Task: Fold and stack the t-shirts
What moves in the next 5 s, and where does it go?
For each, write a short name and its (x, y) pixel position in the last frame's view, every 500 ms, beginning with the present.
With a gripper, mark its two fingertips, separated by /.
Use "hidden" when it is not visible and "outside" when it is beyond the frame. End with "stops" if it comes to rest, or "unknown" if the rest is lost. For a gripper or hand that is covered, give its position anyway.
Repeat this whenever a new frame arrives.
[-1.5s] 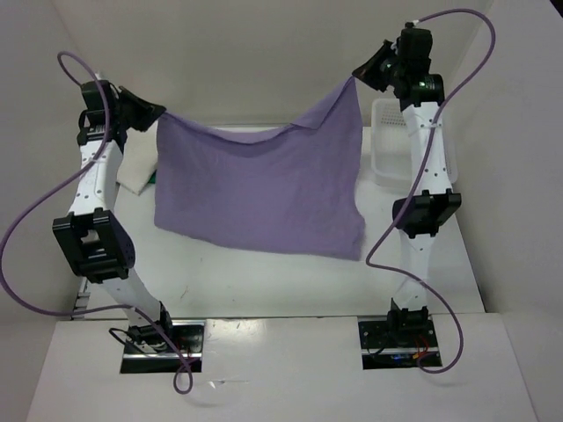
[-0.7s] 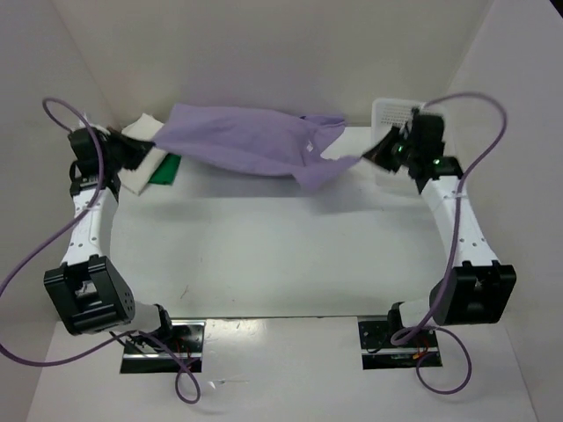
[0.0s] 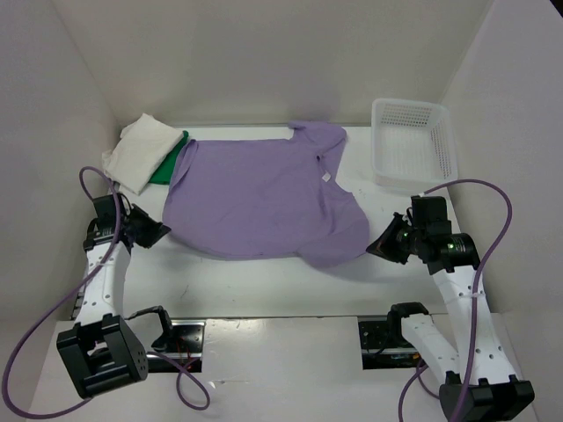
purple t-shirt: (268, 195) (267, 190) (266, 184) (266, 180) (266, 180) (266, 180) (266, 180) (266, 180) (266, 180) (266, 181) (272, 180)
robot's left gripper: (168, 228)/(168, 228) (164, 204)/(164, 204) (164, 193)/(164, 193) (158, 192)/(164, 181) (182, 205)/(183, 203) (192, 209)/(192, 209) (172, 228)/(177, 218) (171, 238)/(175, 230) (171, 234)/(174, 226) (173, 226)/(173, 226) (166, 212)/(166, 212)
robot's right gripper: (367, 249)/(367, 249) (352, 190)/(352, 190) (345, 159)/(345, 159) (342, 157)/(350, 162) (310, 193)/(325, 200) (282, 223)/(286, 225) (358, 203)/(363, 207) (359, 221)/(365, 228) (352, 216)/(358, 223) (356, 220)/(356, 220) (377, 189)/(377, 189)

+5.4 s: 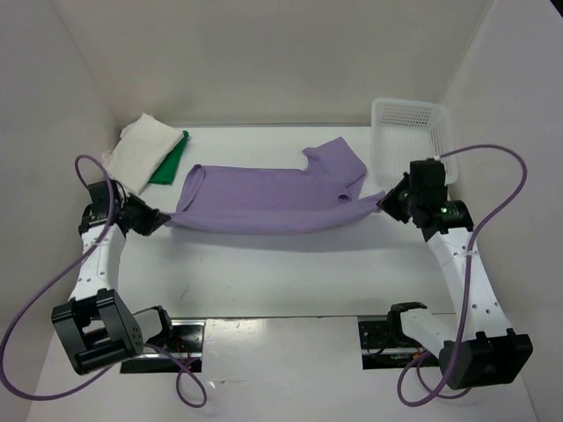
purple t-shirt: (279, 193) (278, 216) (278, 216) (278, 216) (277, 216) (271, 213) (267, 214) (267, 214) (267, 214) (267, 214) (279, 217)
robot's left gripper: (168, 217)/(168, 217) (170, 263)/(182, 237) (186, 220)/(196, 208) (202, 197)/(212, 186) (196, 195)/(205, 185) (176, 198)/(184, 186) (170, 191)/(178, 177) (190, 203)/(199, 191) (185, 207)/(194, 196) (198, 190)/(203, 183) (195, 182)/(202, 175)
robot's right gripper: (380, 204)/(380, 204) (369, 239)/(382, 252) (356, 226)/(356, 226) (340, 181)/(356, 188) (344, 193)/(350, 194) (372, 199)/(376, 200) (357, 184)/(357, 184) (348, 213)/(348, 213) (360, 203)/(361, 203) (298, 225)/(298, 225) (323, 234)/(323, 234)

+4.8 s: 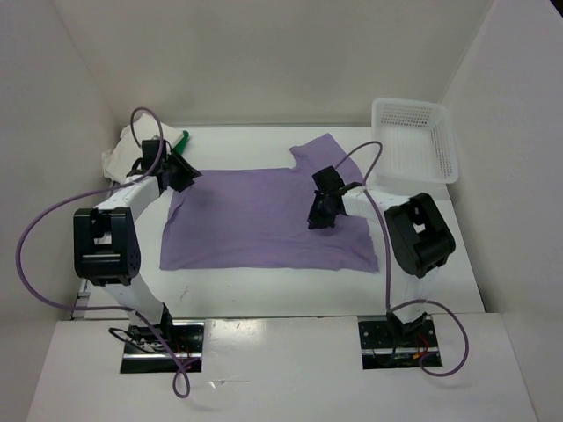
purple t-shirt: (273, 215) (288, 221) (289, 222) (284, 221) stops
robot's left gripper: (194, 181)/(200, 174) (214, 188)/(221, 183) (209, 184)/(210, 184) (186, 186)/(188, 185) (176, 176)/(179, 173) (180, 176)/(189, 169) (177, 176)/(188, 169) (179, 179)/(188, 173) (179, 178)/(188, 172) (183, 175)/(185, 173) (184, 174)/(184, 174)
robot's right gripper: (311, 227)/(311, 227) (329, 240)/(329, 240) (330, 240)/(330, 240) (332, 241)/(332, 241) (332, 238)/(332, 238) (316, 161)/(325, 165) (321, 136)/(336, 141) (331, 135)/(346, 141) (332, 138)/(344, 143) (335, 140)/(335, 140) (333, 137)/(333, 137)

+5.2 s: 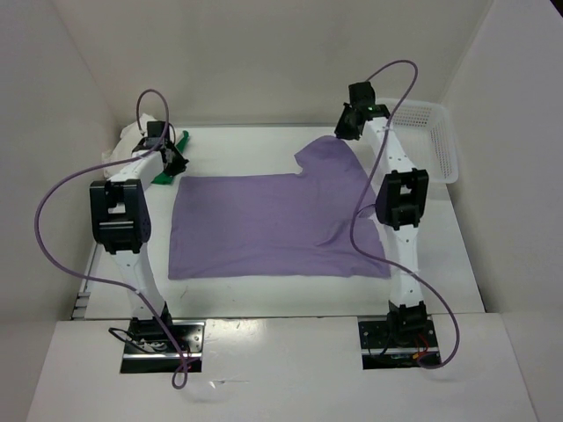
purple t-shirt: (281, 221) (276, 225) (276, 226) (276, 226) (276, 226) (276, 226) (275, 225) (276, 235) (278, 240) stops
robot's left gripper: (183, 170)/(183, 170) (180, 176)/(183, 174) (176, 179)/(188, 171) (176, 178)/(187, 172) (179, 179)/(184, 176) (181, 178)/(181, 178) (173, 167)/(173, 167) (164, 206)/(164, 206) (154, 221)/(163, 214) (197, 210)/(204, 207) (217, 222)/(223, 219)
robot's right gripper: (338, 137)/(338, 137) (349, 173)/(349, 173) (347, 166)/(347, 166) (346, 164)/(346, 164) (345, 165)/(345, 165) (344, 164)/(344, 164) (350, 166)/(350, 166) (363, 219)/(363, 219) (371, 236)/(374, 238) (344, 237)/(344, 237) (314, 258)/(323, 258)

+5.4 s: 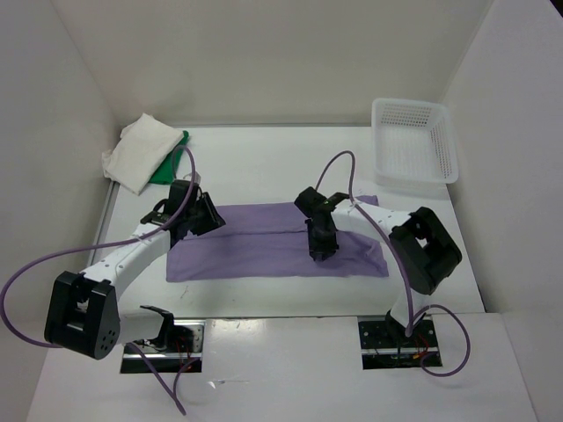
robot's left gripper: (217, 225)/(224, 222) (217, 224)/(224, 222) (218, 225)/(224, 222) (217, 222)/(224, 219) (214, 221)/(221, 218) (254, 240)/(261, 239) (249, 249)/(256, 248) (245, 252)/(252, 250) (241, 251)/(247, 249) (227, 246)/(231, 244) (220, 233)/(225, 230)
robot's right gripper: (316, 258)/(321, 258) (316, 255)/(320, 255) (320, 254)/(320, 254) (312, 254)/(312, 254) (333, 224)/(334, 224) (369, 203)/(378, 210) (370, 209)/(374, 212) (363, 204)/(372, 213) (367, 212)/(367, 212) (370, 192)/(370, 192) (373, 186)/(378, 191)

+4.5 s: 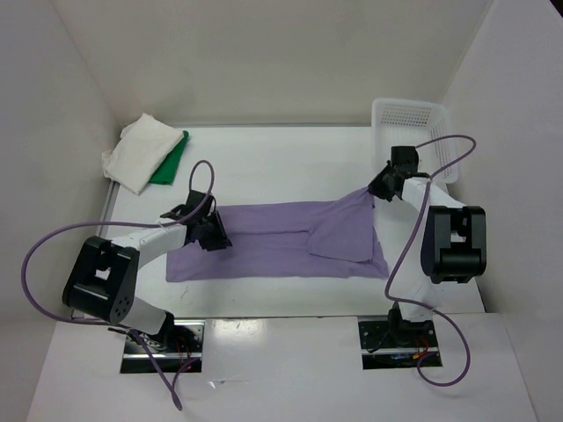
purple t-shirt: (279, 239) (281, 237) (281, 237) (267, 227) (253, 216) (239, 205) (239, 203) (240, 202) (242, 202) (269, 212) (285, 218)
robot's left gripper: (226, 245)/(230, 244) (221, 230)/(226, 228) (212, 220)/(217, 216) (182, 223)/(186, 218) (208, 191)/(213, 187) (223, 192)/(228, 188) (222, 192)/(226, 190) (213, 220)/(216, 218) (212, 223)/(216, 221) (220, 222)/(227, 218) (243, 196)/(253, 192)
robot's right gripper: (370, 190)/(370, 190) (374, 188)/(377, 191) (355, 235)/(355, 235) (358, 236)/(359, 237) (332, 228)/(332, 228) (278, 162)/(278, 162) (260, 141)/(266, 142) (254, 234)/(266, 239) (243, 232)/(243, 232) (310, 236)/(316, 239) (320, 229)/(328, 233)

